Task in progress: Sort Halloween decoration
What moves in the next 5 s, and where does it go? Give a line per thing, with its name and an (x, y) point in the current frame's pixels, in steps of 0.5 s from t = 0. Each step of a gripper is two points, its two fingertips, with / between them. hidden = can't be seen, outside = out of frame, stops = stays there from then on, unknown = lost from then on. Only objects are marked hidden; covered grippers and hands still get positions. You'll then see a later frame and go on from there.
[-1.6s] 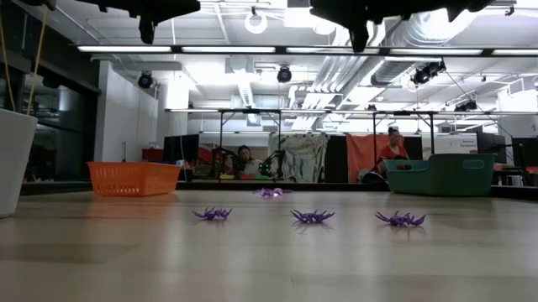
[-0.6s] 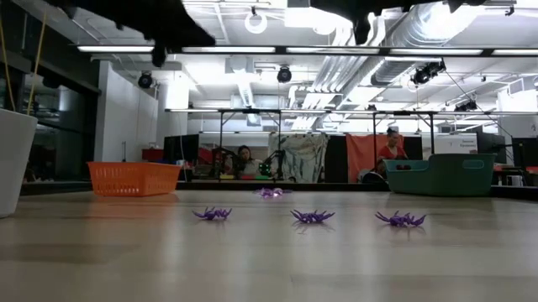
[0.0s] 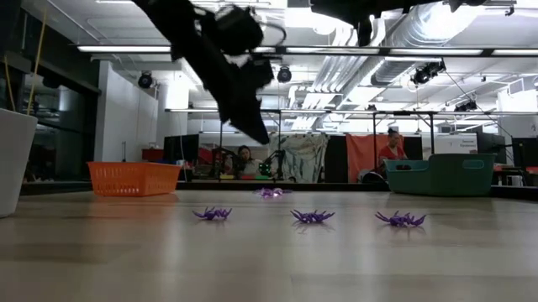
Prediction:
pink translucent gem: (265, 193) (265, 193) (265, 193) (265, 193) (265, 193) (264, 173) (258, 71) hidden hidden hidden hidden
robot's left gripper: (265, 142)/(267, 141) (268, 181)/(270, 180) (266, 184)/(268, 187) (265, 181)/(266, 183) (261, 193)/(262, 196) (256, 190)/(256, 190) (258, 87)/(258, 87) outside outside outside outside
robot's right gripper: (310, 2)/(310, 9) (310, 6)/(311, 13) (311, 14)/(312, 20) (312, 19)/(313, 25) (312, 22)/(314, 28) (312, 22)/(314, 28) (313, 26)/(315, 32) (312, 16)/(312, 23) (311, 12)/(312, 18) (311, 12)/(312, 18) (313, 23)/(314, 29)

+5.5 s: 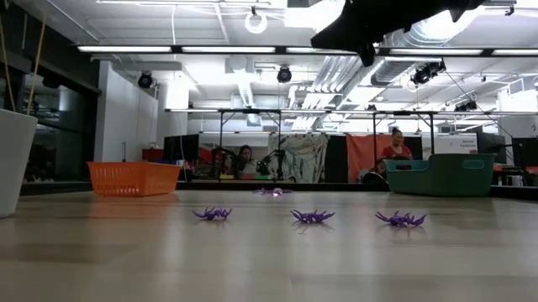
robot's left gripper: outside outside outside outside outside (217, 17)/(218, 4) (225, 15)/(226, 3) (223, 5)/(223, 3) outside (200, 4)/(200, 4) (199, 11)/(199, 11)
robot's right gripper: (311, 44)/(311, 45) (308, 55)/(308, 55) (308, 55)/(308, 55) (307, 55)/(307, 55) (304, 27)/(304, 27) (302, 8)/(302, 8) (302, 8)/(302, 8) (302, 8)/(302, 8) (278, 58)/(280, 63) (282, 167)/(287, 168) (280, 181)/(281, 180)

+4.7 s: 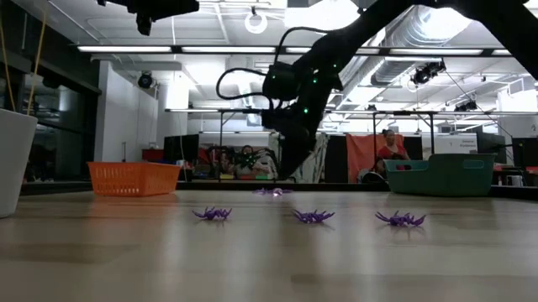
pink translucent gem: (277, 192) (277, 192) (277, 192) (278, 192) (287, 186) (315, 158) (328, 90) (301, 8) (303, 6) (291, 22) (220, 62)
robot's left gripper: (200, 7)/(200, 7) (199, 13)/(199, 13) (198, 18)/(198, 18) (197, 20)/(197, 20) (193, 15)/(193, 15) (188, 15)/(188, 15) (190, 11)/(190, 11) (199, 7)/(199, 7) stops
robot's right gripper: (281, 179)/(283, 179) (278, 186)/(279, 185) (274, 192)/(277, 191) (281, 201)/(281, 201) (281, 186)/(281, 186) (303, 154)/(303, 154) (329, 91)/(329, 91) (304, 9)/(304, 9) (304, 6)/(304, 6) (303, 15)/(303, 15) (243, 78)/(243, 78)

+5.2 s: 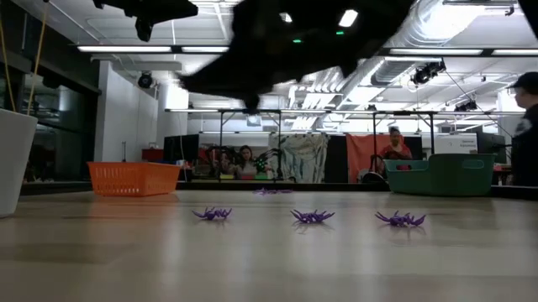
robot's left gripper: (198, 12)/(198, 12) (198, 13)/(198, 13) (198, 12)/(198, 12) (198, 15)/(198, 15) (197, 17)/(197, 17) (198, 12)/(198, 12) (204, 12)/(204, 12) (210, 12)/(210, 12) (210, 12)/(210, 12) (231, 81)/(231, 81) (257, 157)/(261, 156)
robot's right gripper: (186, 86)/(186, 86) (7, 55)/(7, 55) outside (5, 65)/(24, 90) (275, 156)/(274, 157) (339, 107)/(339, 108) (301, 1)/(301, 1) (301, 6)/(301, 6) (301, 9)/(301, 9) (301, 15)/(301, 16) (301, 18)/(301, 18)

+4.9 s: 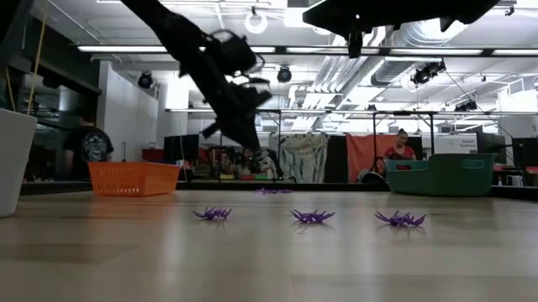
robot's left gripper: (256, 149)/(258, 148) (255, 175)/(266, 171) (255, 183)/(267, 181) (256, 184)/(268, 183) (256, 194)/(267, 193) (263, 165)/(270, 163) (267, 178)/(277, 176) (260, 184)/(269, 183) (249, 193)/(258, 192) (239, 99)/(246, 95) (173, 34)/(174, 33)
robot's right gripper: (301, 18)/(301, 18) (301, 14)/(301, 14) (301, 16)/(301, 16) (301, 16)/(301, 16) (301, 16)/(301, 16) (301, 17)/(301, 17) (301, 17)/(301, 17) (302, 19)/(302, 19) (302, 18)/(302, 18) (303, 59)/(303, 59) (288, 146)/(288, 146)

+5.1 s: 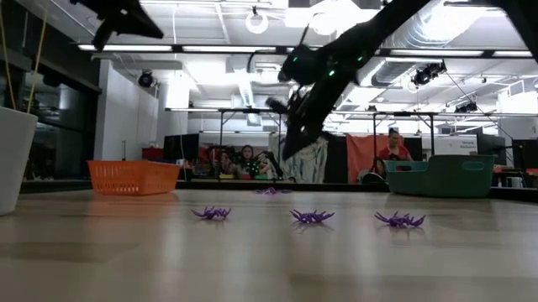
pink translucent gem: (271, 190) (272, 190) (272, 190) (284, 193) (295, 195) (304, 197) stops
robot's right gripper: (283, 158)/(283, 158) (274, 182)/(274, 182) (270, 188)/(270, 188) (274, 192)/(274, 192) (284, 197)/(284, 197) (280, 167)/(280, 167) (328, 138)/(328, 138) (300, 136)/(300, 140) (303, 191)/(301, 188) (301, 197)/(299, 194) (303, 199)/(302, 198)

